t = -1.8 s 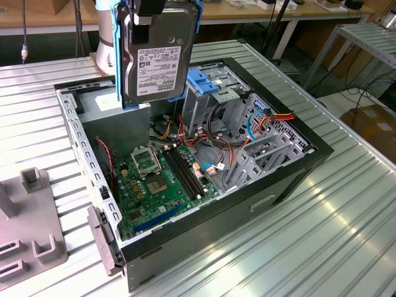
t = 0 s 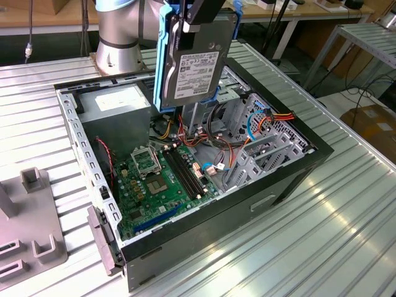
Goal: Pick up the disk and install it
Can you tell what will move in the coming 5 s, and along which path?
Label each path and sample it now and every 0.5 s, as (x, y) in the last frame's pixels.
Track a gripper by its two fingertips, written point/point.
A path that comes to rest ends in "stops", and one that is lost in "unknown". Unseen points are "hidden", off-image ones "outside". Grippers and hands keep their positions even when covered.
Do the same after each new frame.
hard disk in blue caddy: (194, 58) (197, 60) (201, 62) (205, 64) (209, 64) (213, 64) (217, 63) (221, 63) (224, 63) (226, 66) (228, 68)
gripper: (176, 39)/(185, 50) (180, 42)/(189, 53) (183, 45)/(193, 56) (186, 46)/(196, 57) (192, 47)/(201, 58) (196, 46)/(206, 57) (202, 46)/(212, 57) (206, 46)/(216, 56) stops

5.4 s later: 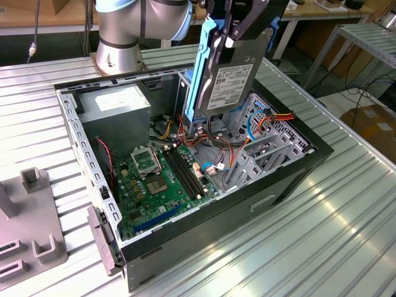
hard disk in blue caddy: (229, 70) (236, 73) (243, 77) (250, 80) (258, 79) (263, 79) (267, 82) (271, 85) (277, 88) (282, 91) (288, 94)
gripper: (211, 49)/(221, 59) (218, 58)/(229, 69) (226, 61)/(237, 72) (236, 60)/(247, 71) (247, 59)/(258, 69) (250, 59)/(261, 69) (253, 61)/(265, 72) (259, 64)/(270, 75) (265, 63)/(277, 74) (273, 69)/(285, 79) (279, 75)/(292, 86)

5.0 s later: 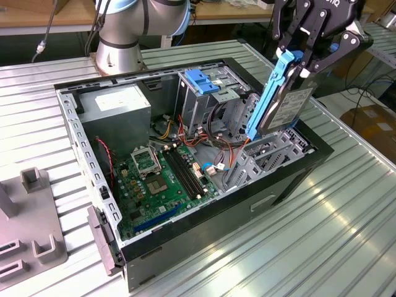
hard disk in blue caddy: (288, 94) (289, 98) (289, 98) (289, 98) (289, 99) (287, 103) (286, 105) (286, 107) (285, 109) (285, 112) (284, 116)
gripper: (279, 75)/(292, 86) (282, 79)/(294, 90) (282, 80)/(294, 90) (282, 80)/(294, 90) (282, 80)/(294, 90) (280, 84)/(292, 94) (279, 84)/(290, 95) (280, 88)/(291, 99) (279, 90)/(291, 101) (279, 94)/(291, 105) (279, 97)/(290, 108)

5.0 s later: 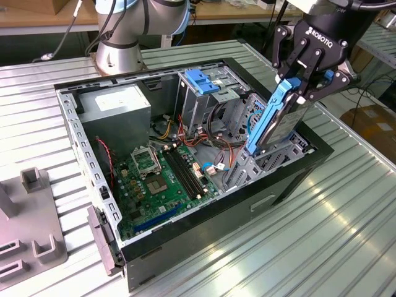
hard disk in blue caddy: (284, 116) (283, 118) (280, 122) (278, 126) (276, 131) (273, 136) (269, 141) (268, 143) (265, 148) (256, 161) (256, 161)
gripper: (279, 97)/(290, 108) (277, 100)/(288, 111) (276, 103)/(287, 113) (274, 108)/(284, 119) (272, 113)/(282, 123) (269, 119)/(279, 129) (266, 125)/(276, 135) (264, 129)/(273, 139) (264, 129)/(273, 139) (263, 127)/(275, 140) (265, 131)/(271, 137)

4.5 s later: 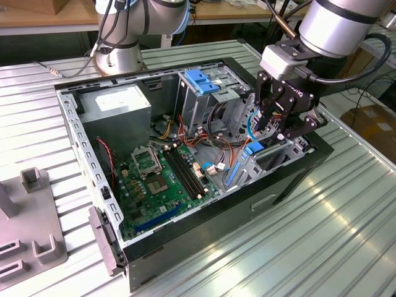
gripper: (263, 127)/(275, 140) (265, 131)/(271, 137) (268, 134)/(268, 134) (268, 134)/(268, 134) (268, 134)/(268, 134) (269, 134)/(270, 134) (274, 132)/(275, 132) (280, 130)/(280, 130) (284, 128)/(284, 128) (289, 125)/(289, 125) (290, 125)/(290, 125)

